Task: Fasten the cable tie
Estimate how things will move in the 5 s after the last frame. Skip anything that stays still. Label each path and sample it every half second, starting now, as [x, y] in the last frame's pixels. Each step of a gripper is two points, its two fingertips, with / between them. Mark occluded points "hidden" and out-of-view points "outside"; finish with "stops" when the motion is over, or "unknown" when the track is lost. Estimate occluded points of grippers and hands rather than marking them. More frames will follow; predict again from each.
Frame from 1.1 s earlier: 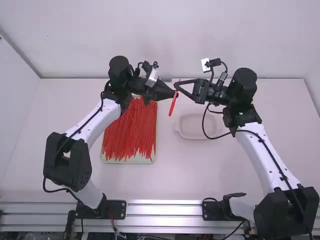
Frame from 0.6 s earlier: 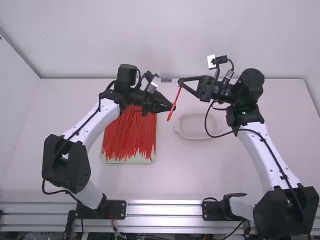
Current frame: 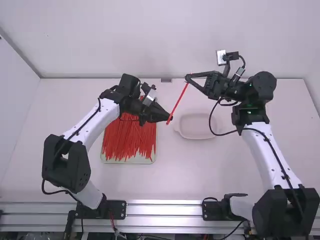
red cable tie: [179, 100] [179, 99] [183, 85] [185, 67] [183, 64] [186, 68] [189, 66] [193, 64] [196, 73] [199, 85] [201, 96]
robot's left gripper: [172, 118]/[172, 118] [172, 118]/[172, 118] [175, 109]/[175, 109] [178, 90]/[178, 90] [179, 86]/[179, 86] [180, 89]/[180, 89] [181, 90]/[181, 90] [184, 78]/[179, 101] [182, 77]/[179, 98] [166, 79]/[167, 92] [158, 89]/[164, 98]
robot's right gripper: [187, 77]/[187, 77] [188, 76]/[188, 76] [192, 74]/[193, 72] [191, 82]/[192, 79] [180, 83]/[182, 79] [180, 79]/[181, 78] [181, 78]/[181, 78] [183, 79]/[183, 79] [199, 83]/[199, 83] [200, 95]/[200, 95] [196, 103]/[196, 103]

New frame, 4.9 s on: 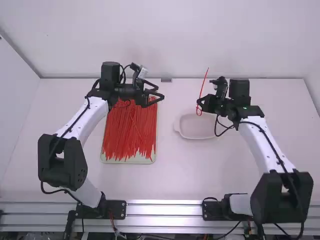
red cable tie: [202, 94] [199, 101] [196, 108] [195, 115] [196, 121] [196, 127] stops
robot's left gripper: [159, 88]/[164, 97] [146, 89]/[155, 96] [143, 90]/[152, 97] [143, 91]/[152, 98] [142, 92]/[151, 98] [121, 91]/[133, 97] [115, 91]/[130, 97] [123, 96]/[137, 102] [111, 99]/[121, 103] [98, 115]/[101, 115] [100, 129]/[100, 129]
robot's right gripper: [198, 100]/[198, 100] [194, 113]/[194, 113] [192, 117]/[192, 117] [189, 117]/[195, 118] [187, 113]/[201, 119] [188, 107]/[205, 112] [197, 111]/[217, 114] [218, 108]/[237, 109] [230, 110]/[242, 111] [238, 117]/[240, 117] [234, 130]/[234, 130]

